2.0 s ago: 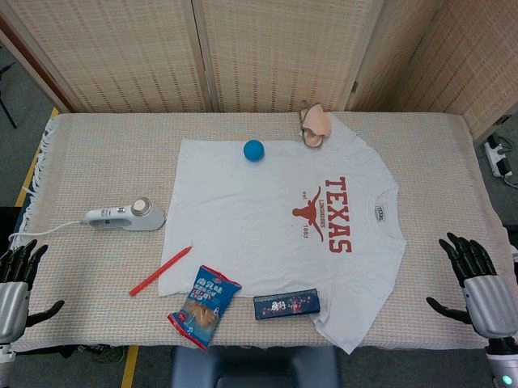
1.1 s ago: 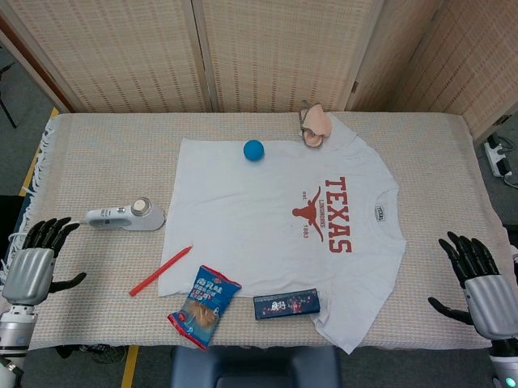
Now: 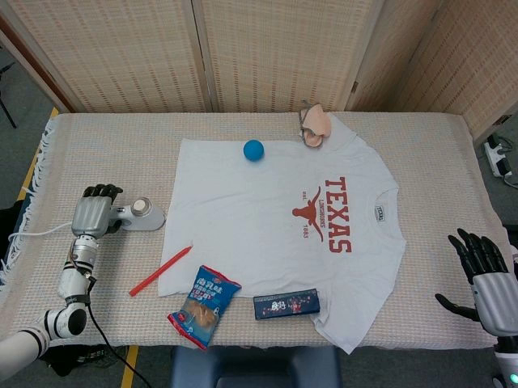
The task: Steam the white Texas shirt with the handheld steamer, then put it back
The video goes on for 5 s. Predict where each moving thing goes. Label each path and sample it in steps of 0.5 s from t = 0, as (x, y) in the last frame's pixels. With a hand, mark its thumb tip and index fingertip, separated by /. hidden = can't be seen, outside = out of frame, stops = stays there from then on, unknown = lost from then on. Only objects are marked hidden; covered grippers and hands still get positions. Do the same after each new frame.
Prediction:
white handheld steamer: (129, 217) (129, 217) (132, 213) (152, 211) (193, 223) (218, 228) (203, 220) (161, 207) (173, 203) (210, 211) (224, 218)
left robot hand: (121, 221)/(122, 191) (116, 221)/(115, 203) (123, 217)/(119, 204) (141, 216)/(139, 201) (178, 226)/(181, 209) (203, 230)/(207, 213) (190, 223)/(192, 207) (151, 213)/(148, 197) (163, 210)/(161, 194) (198, 215)/(199, 199) (212, 221)/(215, 204)
right robot hand: (436, 295)/(449, 236) (429, 297)/(439, 238) (388, 302)/(381, 251) (363, 284)/(338, 259) (348, 289)/(322, 269) stops

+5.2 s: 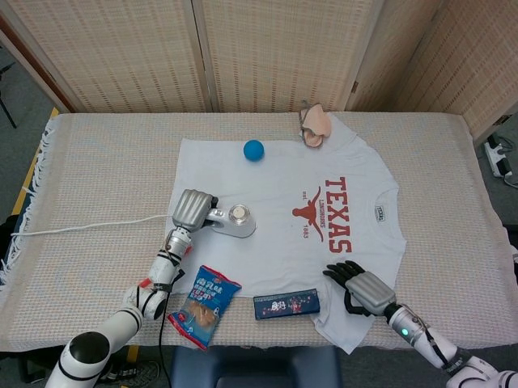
white handheld steamer: (223, 219) (240, 248) (237, 246) (205, 217) (230, 242) (236, 253) (168, 215) (125, 211) (125, 216) stops
left robot hand: (211, 222)/(215, 206) (225, 247)/(235, 233) (223, 244)/(231, 230) (193, 221)/(195, 205) (215, 243)/(223, 228) (220, 252)/(230, 237) (156, 220)/(156, 204) (117, 218)/(113, 203) (115, 225)/(109, 198) (102, 230)/(90, 182) (70, 264)/(53, 216)
right robot hand: (347, 291)/(323, 272) (346, 293)/(322, 274) (349, 292)/(324, 273) (346, 291)/(322, 273) (346, 292)/(322, 273) (350, 291)/(325, 272) (364, 288)/(337, 263) (374, 286)/(347, 259) (379, 284)/(352, 256) (381, 280)/(362, 247) (403, 284)/(408, 229)

